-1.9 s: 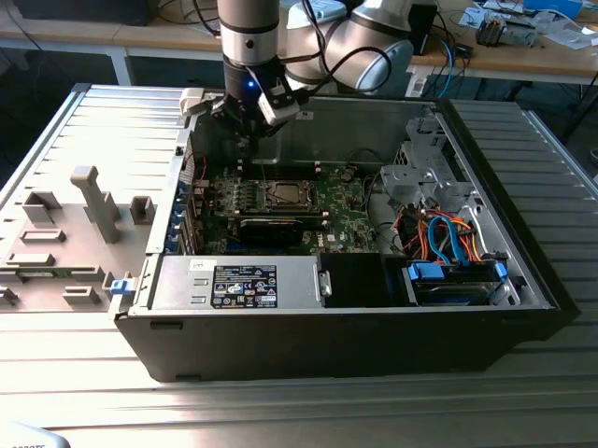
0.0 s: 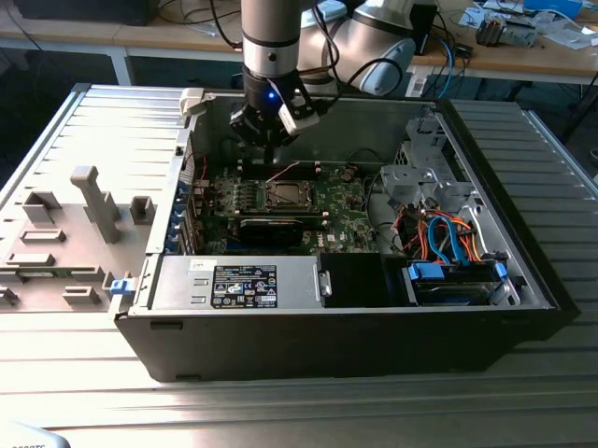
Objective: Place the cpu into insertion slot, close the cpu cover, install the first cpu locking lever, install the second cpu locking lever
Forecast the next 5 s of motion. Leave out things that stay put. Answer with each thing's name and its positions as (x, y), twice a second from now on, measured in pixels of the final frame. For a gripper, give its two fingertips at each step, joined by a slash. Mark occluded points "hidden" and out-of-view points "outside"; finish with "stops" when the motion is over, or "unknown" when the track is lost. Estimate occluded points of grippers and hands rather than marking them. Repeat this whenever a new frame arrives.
gripper: (269, 161)/(269, 161) (271, 165)/(271, 165) (273, 168)/(273, 168) (275, 170)/(274, 170) (275, 169)/(275, 169) (277, 173)/(277, 173) (285, 175)/(285, 175) (290, 177)/(290, 177) (293, 178)/(293, 178) (293, 176)/(292, 176) (286, 175)/(286, 175)

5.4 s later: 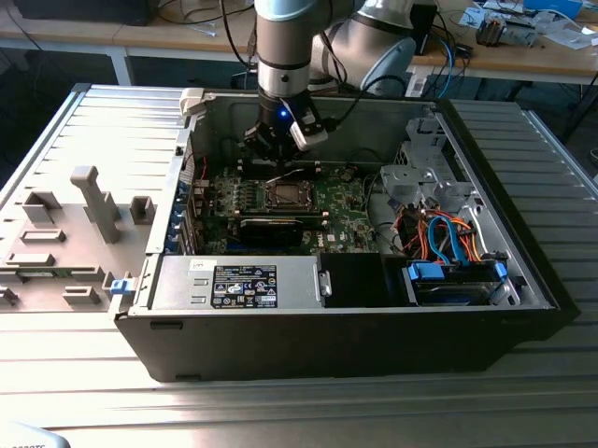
gripper: (281, 174)/(280, 174) (273, 174)/(273, 174) (269, 174)/(269, 174) (269, 175)/(269, 175) (269, 177)/(269, 177) (270, 178)/(270, 178) (275, 180)/(274, 180) (279, 181)/(278, 181) (283, 181)/(283, 181) (288, 182)/(287, 182) (292, 182)/(292, 182)

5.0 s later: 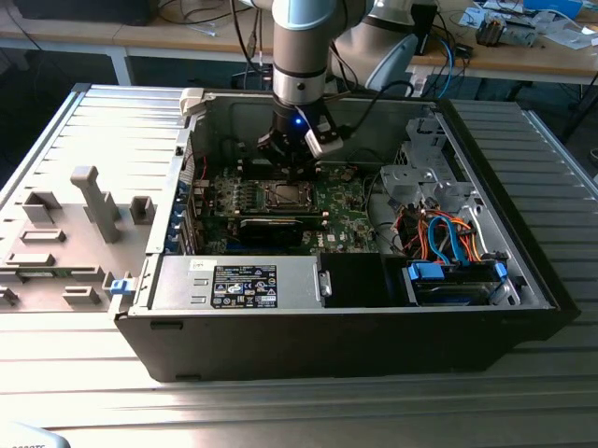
gripper: (292, 182)/(292, 182) (296, 182)/(296, 182) (297, 182)/(297, 182) (297, 181)/(297, 181) (298, 177)/(298, 177) (297, 176)/(296, 176) (285, 175)/(284, 175) (278, 175)/(278, 175) stops

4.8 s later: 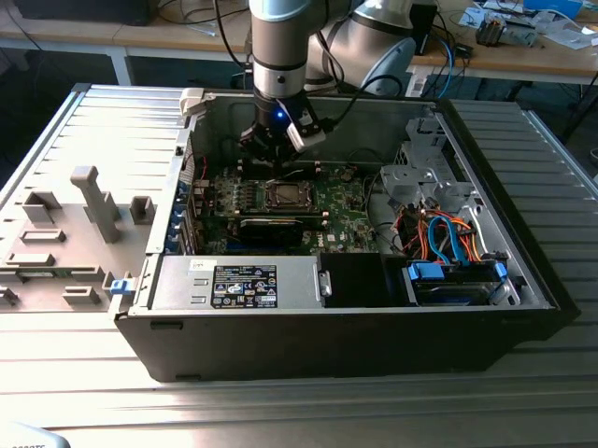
gripper: (277, 175)/(277, 175) (280, 176)/(280, 176) (284, 177)/(283, 177) (288, 178)/(288, 178) (292, 179)/(292, 179) (295, 180)/(295, 180) (295, 179)/(295, 179) (295, 177)/(295, 177) (296, 175)/(295, 175) (296, 180)/(296, 180) (297, 189)/(296, 189)

